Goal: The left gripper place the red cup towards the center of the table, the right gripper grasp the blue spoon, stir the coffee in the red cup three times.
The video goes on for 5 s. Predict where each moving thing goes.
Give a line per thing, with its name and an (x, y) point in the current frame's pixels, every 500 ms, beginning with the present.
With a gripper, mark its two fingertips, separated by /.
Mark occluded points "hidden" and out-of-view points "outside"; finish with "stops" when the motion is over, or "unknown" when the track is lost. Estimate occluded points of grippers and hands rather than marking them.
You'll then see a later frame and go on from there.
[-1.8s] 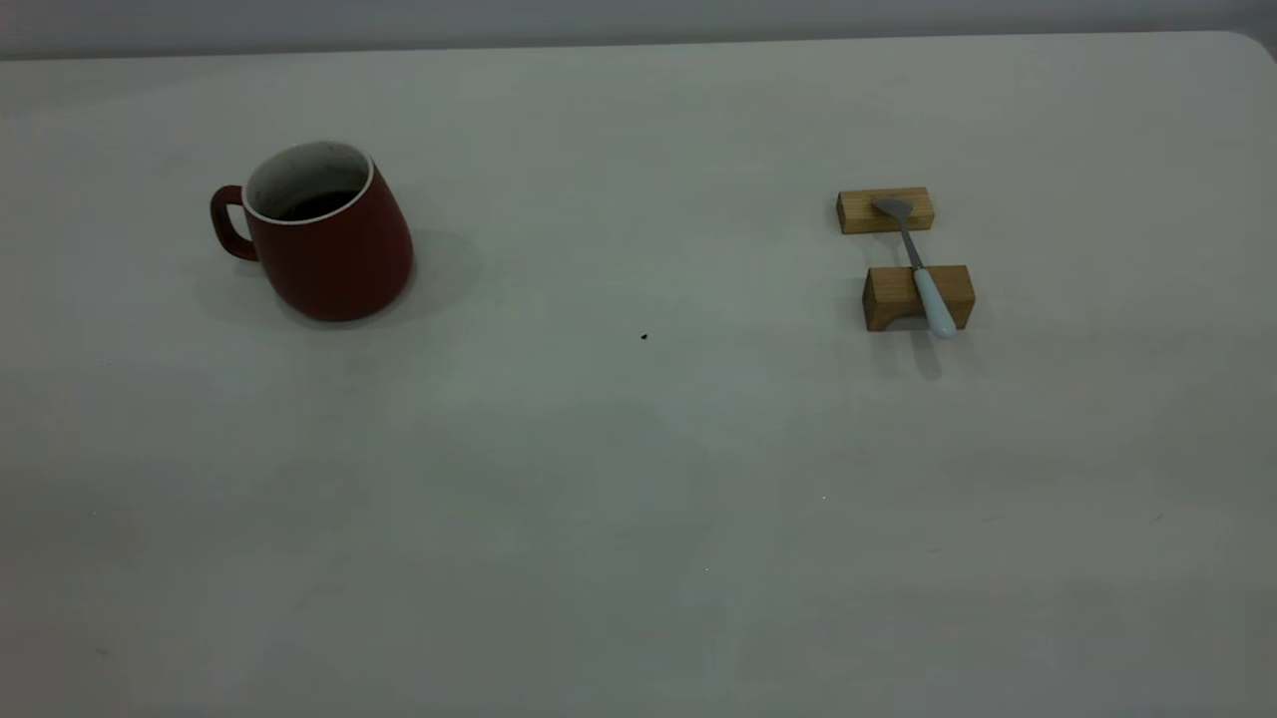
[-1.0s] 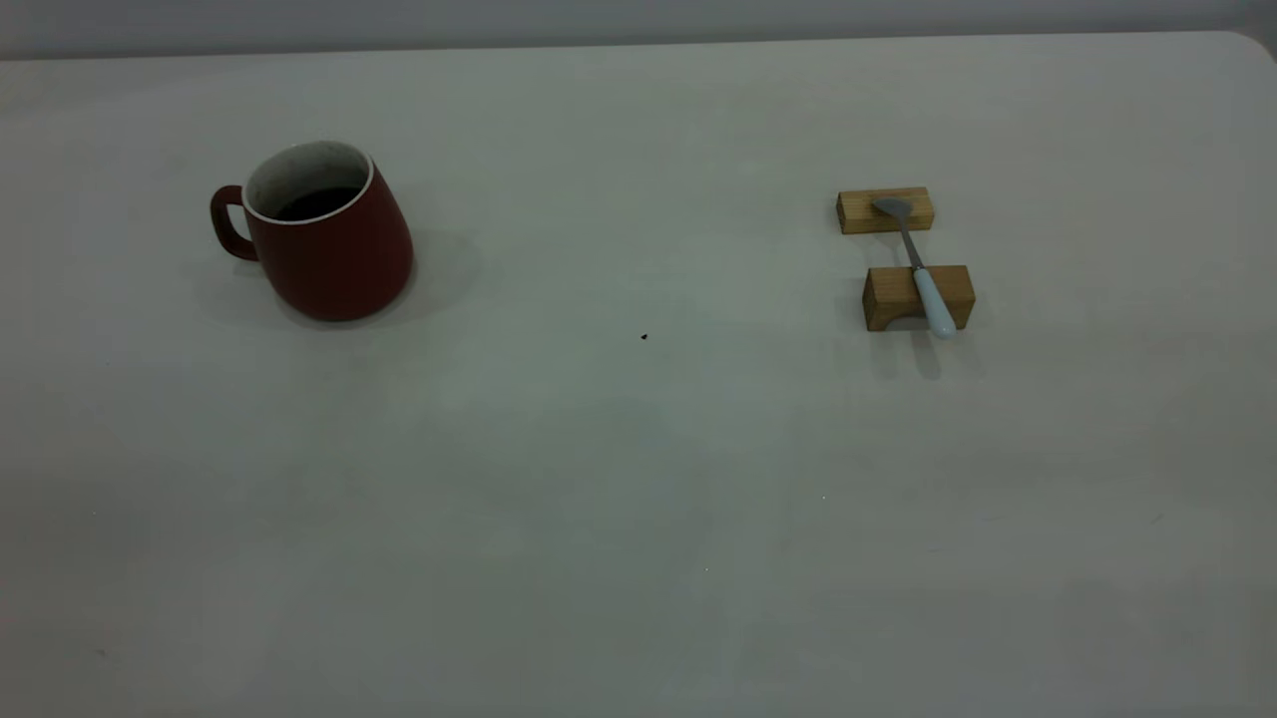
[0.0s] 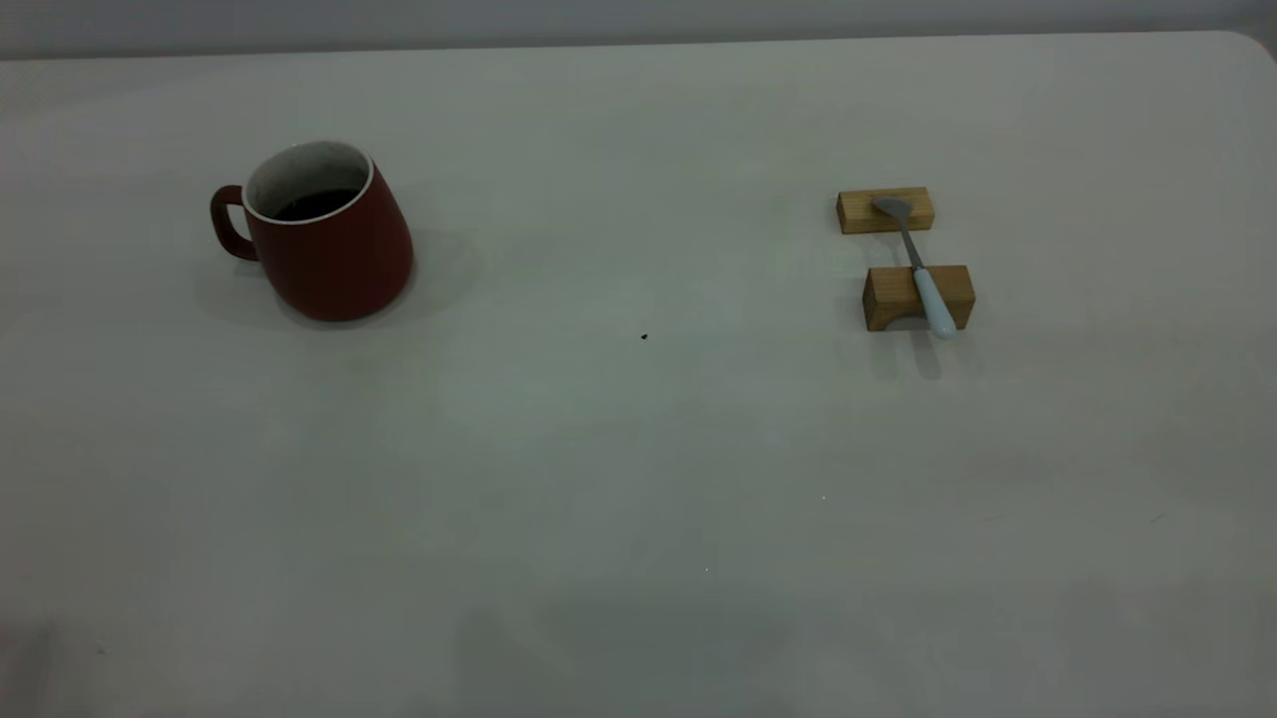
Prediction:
red cup: (321, 231) (321, 231) (321, 231) (321, 231) (324, 230) (421, 235) (565, 236) (626, 233) stops
robot's left gripper: outside outside (66, 88)/(114, 126) (157, 135)/(141, 187) (230, 185)/(210, 236) (356, 216)/(336, 268) (534, 210)/(528, 268) (516, 147)/(517, 205) outside outside outside

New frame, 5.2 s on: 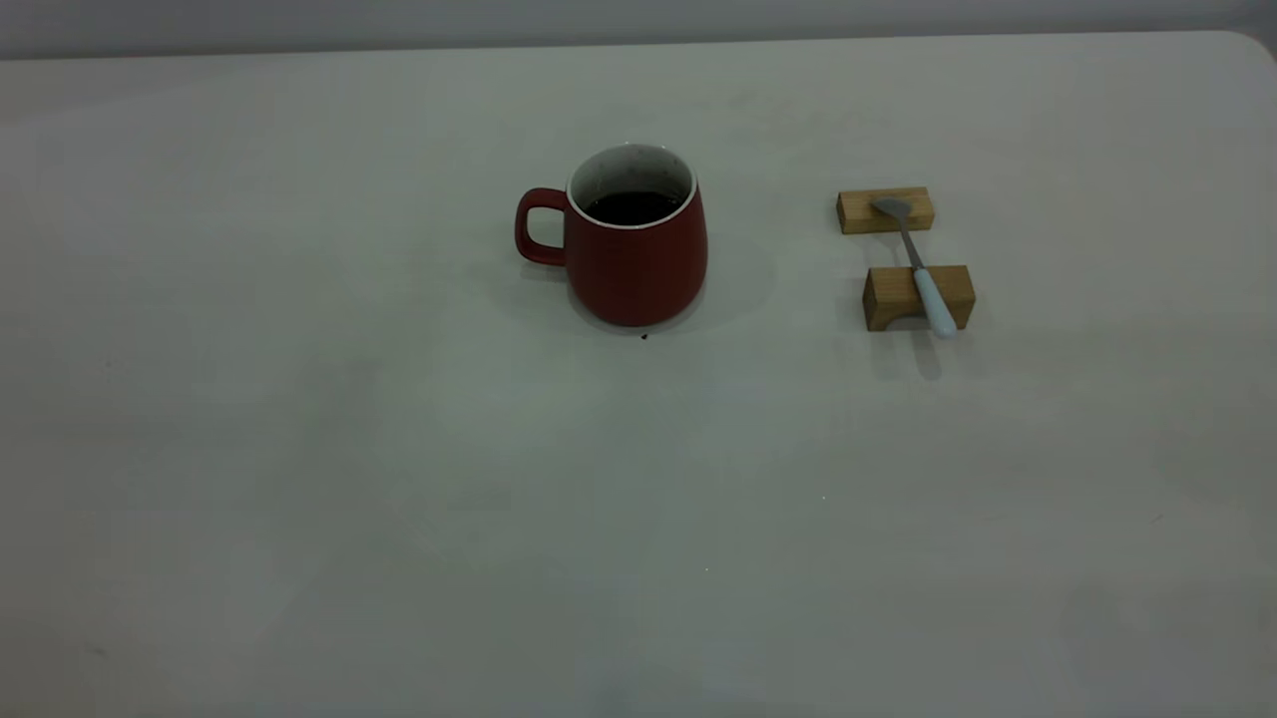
blue-handled spoon: (918, 267) (918, 267) (918, 267) (918, 267) (918, 267) (918, 267) (918, 267) (918, 267) (918, 267) (918, 267) (795, 187)
robot's right gripper: outside outside outside outside outside outside (1111, 126)/(1191, 144) (917, 234)/(990, 242) (896, 294)/(967, 292) (896, 343)/(964, 343) (941, 330)/(961, 330)

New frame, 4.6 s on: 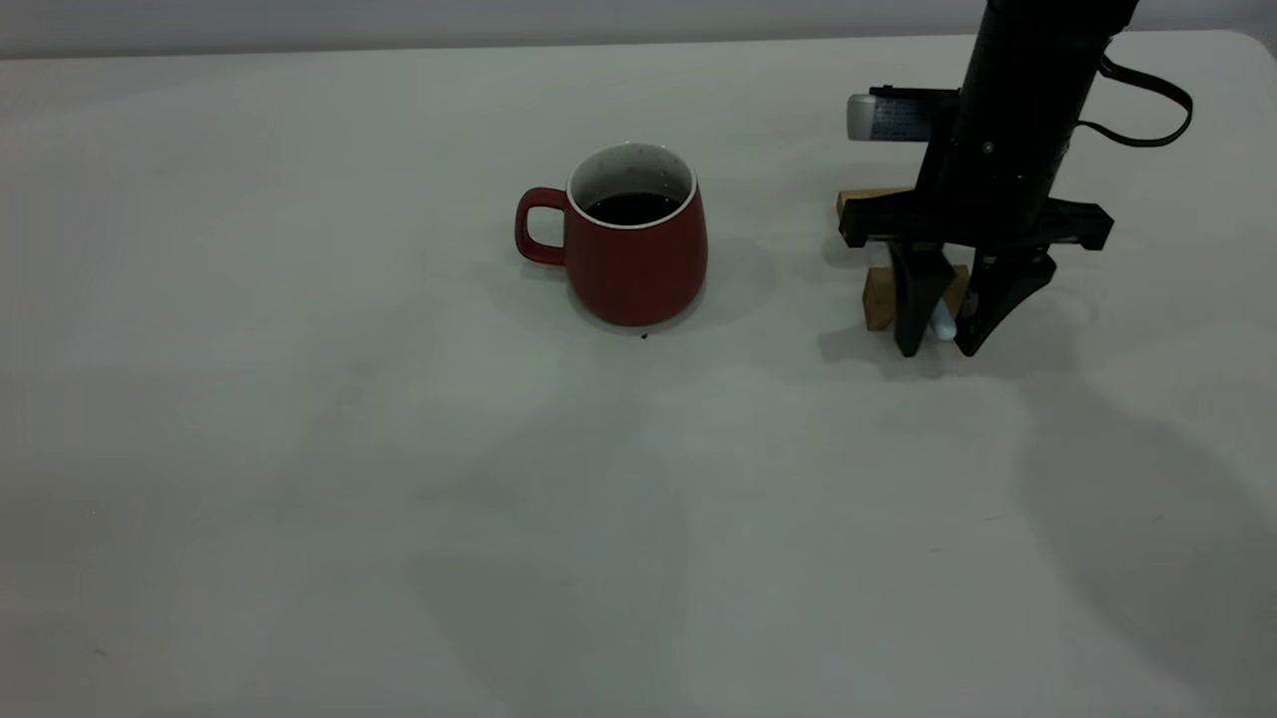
blue-handled spoon: (918, 267) (764, 167) (610, 66) (572, 44) (600, 91) (602, 154) (643, 176) (660, 153) (656, 153) (651, 165) (629, 148)
robot's right gripper: (905, 344)/(963, 342) (941, 295)/(961, 296) (587, 101)/(603, 123) outside outside (568, 88)/(566, 102) (609, 75)/(607, 89) (559, 51)/(557, 65) (519, 58)/(518, 73) (588, 80)/(585, 93) (572, 51)/(568, 65)

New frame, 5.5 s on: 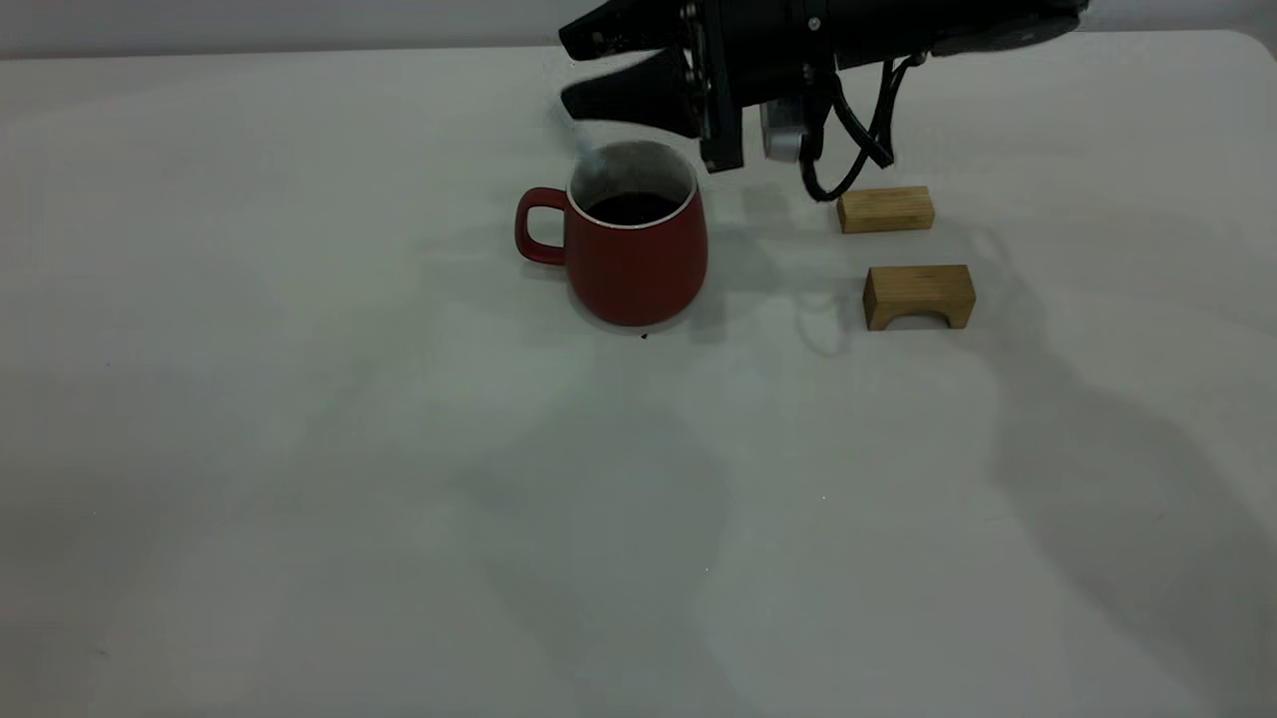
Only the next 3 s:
blue-handled spoon: (597, 172) (590, 186) (585, 197) stops
robot's right gripper: (570, 39)/(573, 101) (716, 129)/(797, 167) outside outside outside outside outside

